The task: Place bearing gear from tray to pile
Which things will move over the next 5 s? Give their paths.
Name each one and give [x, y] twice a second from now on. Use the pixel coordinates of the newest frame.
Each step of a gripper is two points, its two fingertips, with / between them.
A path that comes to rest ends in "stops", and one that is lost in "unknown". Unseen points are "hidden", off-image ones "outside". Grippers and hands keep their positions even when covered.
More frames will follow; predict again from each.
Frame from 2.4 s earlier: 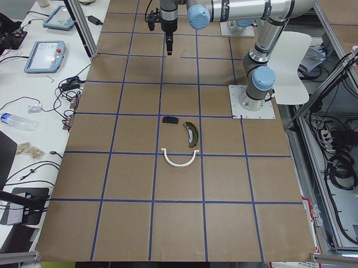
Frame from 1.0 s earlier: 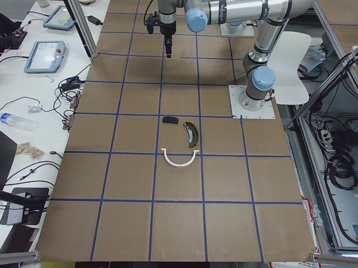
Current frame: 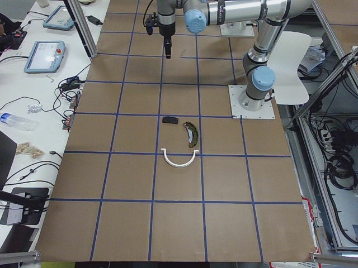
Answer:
robot's right gripper: outside outside outside outside outside outside [165, 1]/outside [169, 34]/[170, 32] [176, 57]/[176, 55] [168, 54]/[168, 49] [162, 22]/[161, 15]

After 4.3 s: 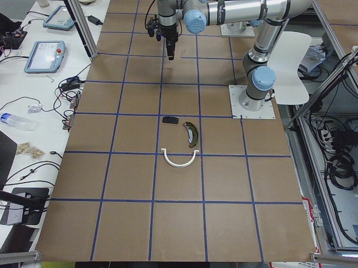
small black bearing gear: hidden [168, 64] [168, 64] [168, 64] [168, 64] [168, 64] [168, 64] [168, 64] [164, 70] [160, 76] [158, 88]
robot's left gripper: [171, 60]/[171, 49] [171, 63]/[171, 52] [169, 63]/[168, 53] [166, 61]/[166, 51] [165, 64]/[166, 55] [166, 66]/[167, 58] [167, 68]/[168, 61] [168, 67]/[169, 63] [166, 65]/[167, 63] [159, 70]/[160, 68] [158, 90]/[159, 87]
robot's right gripper: [173, 59]/[174, 56] [162, 36]/[163, 28] [164, 2]/outside outside outside outside outside outside stops

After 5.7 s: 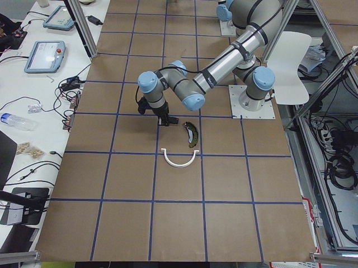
small black bearing gear: [167, 124] [170, 129] [172, 131] stops
small black bearing gear: hidden hidden hidden [164, 14] [169, 36] [176, 60] [176, 62] [176, 65] stops
robot's left gripper: [167, 125]/[168, 122] [170, 132]/[171, 128] [171, 131]/[172, 128] [173, 131]/[173, 127] [172, 133]/[173, 125] [164, 132]/[167, 118] [158, 115]/[160, 102] [157, 89]/[158, 77] [164, 71]/[164, 61] [171, 71]/[170, 61] [174, 72]/[173, 62]
robot's right gripper: outside outside outside [160, 16]/[159, 14] [167, 38]/[166, 36] [178, 62]/[178, 59] [170, 58]/[170, 52] [160, 22]/[160, 14] outside outside outside

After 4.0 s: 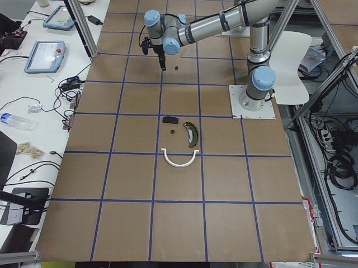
small black bearing gear: [176, 68] [176, 68] [176, 68] [176, 68] [176, 68] [176, 68] [171, 67] [161, 77] [160, 99] [162, 124] [165, 131]
robot's left gripper: [165, 71]/[164, 60] [171, 71]/[170, 61] [174, 72]/[173, 62] [175, 72]/[174, 63] [176, 72]/[175, 64] [176, 70]/[176, 67] [171, 69]/[171, 66] [160, 77]/[160, 74] [161, 106]/[161, 103] [164, 126]/[165, 122] [165, 136]/[166, 132]

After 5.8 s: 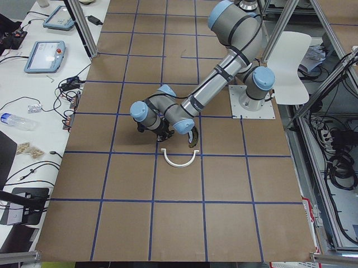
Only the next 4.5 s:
robot's left gripper: [169, 137]/[170, 133] [170, 136]/[170, 133] [169, 137]/[171, 131] [166, 135]/[168, 126] [155, 113]/[156, 99] [152, 79]/[153, 65] [160, 61]/[161, 49] [169, 51]/[171, 39] [173, 47]/[175, 36] [176, 50]/[178, 39]

